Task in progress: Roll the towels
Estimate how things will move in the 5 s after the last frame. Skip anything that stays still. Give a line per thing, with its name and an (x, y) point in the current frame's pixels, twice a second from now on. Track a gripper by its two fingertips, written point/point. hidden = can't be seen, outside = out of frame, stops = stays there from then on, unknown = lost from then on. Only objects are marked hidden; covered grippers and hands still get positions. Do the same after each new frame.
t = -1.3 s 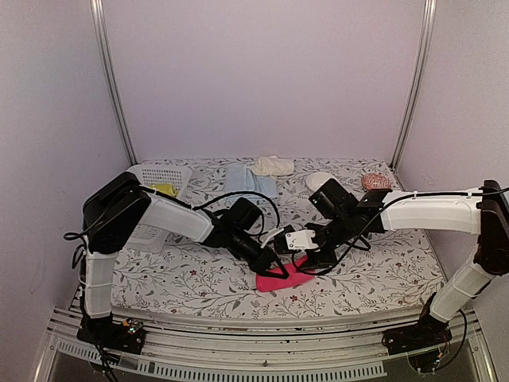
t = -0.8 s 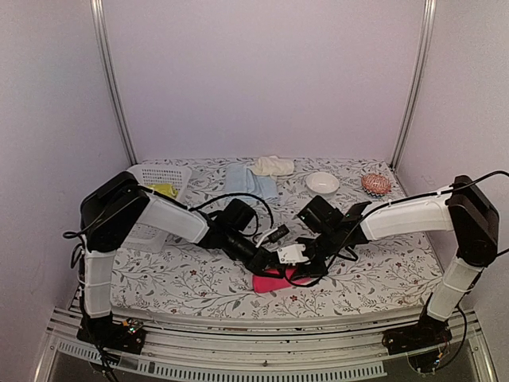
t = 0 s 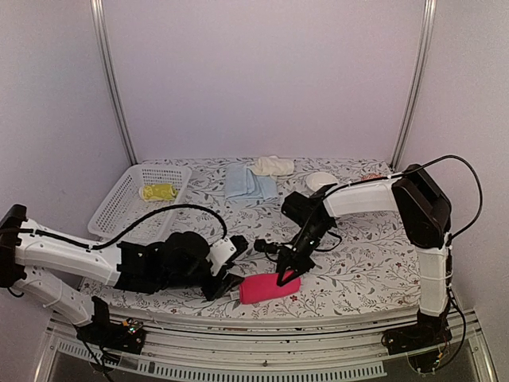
pink towel: (270, 288) (271, 286) (272, 284) (274, 281) (270, 267) (242, 225) (190, 185) (157, 180) (146, 189) (147, 203) (149, 208)
robot's left gripper: (233, 266)/(243, 279) (259, 279)/(264, 300) (265, 280)/(267, 299) (269, 278)/(270, 293) (266, 266)/(268, 276) (239, 228)/(242, 238) (175, 181)/(180, 189) (144, 182)/(148, 188) (137, 192)/(140, 198) (139, 205)/(141, 211) (142, 205)/(144, 210)
robot's right gripper: (280, 286)/(279, 282) (279, 284)/(279, 282) (280, 284)/(280, 283) (283, 282)/(283, 283) (290, 267)/(289, 266) (320, 228)/(319, 223) (319, 235)/(316, 230) (321, 239)/(316, 234) (325, 240)/(316, 234) stops

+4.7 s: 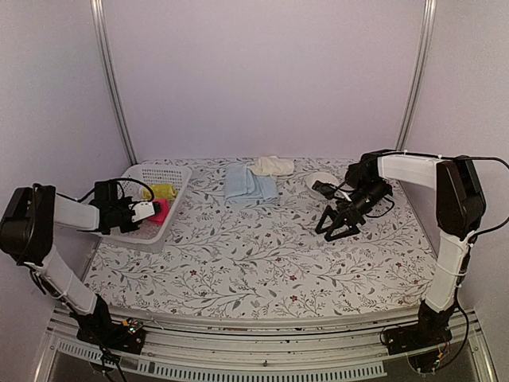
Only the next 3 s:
pink towel: (148, 211) (149, 205) (149, 200) stops
robot's left gripper: (141, 209)/(143, 215) (144, 203)/(145, 208) (144, 196)/(146, 203) (142, 187)/(146, 213) (135, 166)/(149, 191) (155, 131)/(180, 146) (158, 100)/(187, 110)
robot's right gripper: (327, 239)/(317, 233) (326, 242)/(317, 237) (325, 243)/(316, 239) (324, 241)/(315, 237) (325, 239)/(316, 234) (345, 184)/(356, 174) (388, 114)/(411, 112)

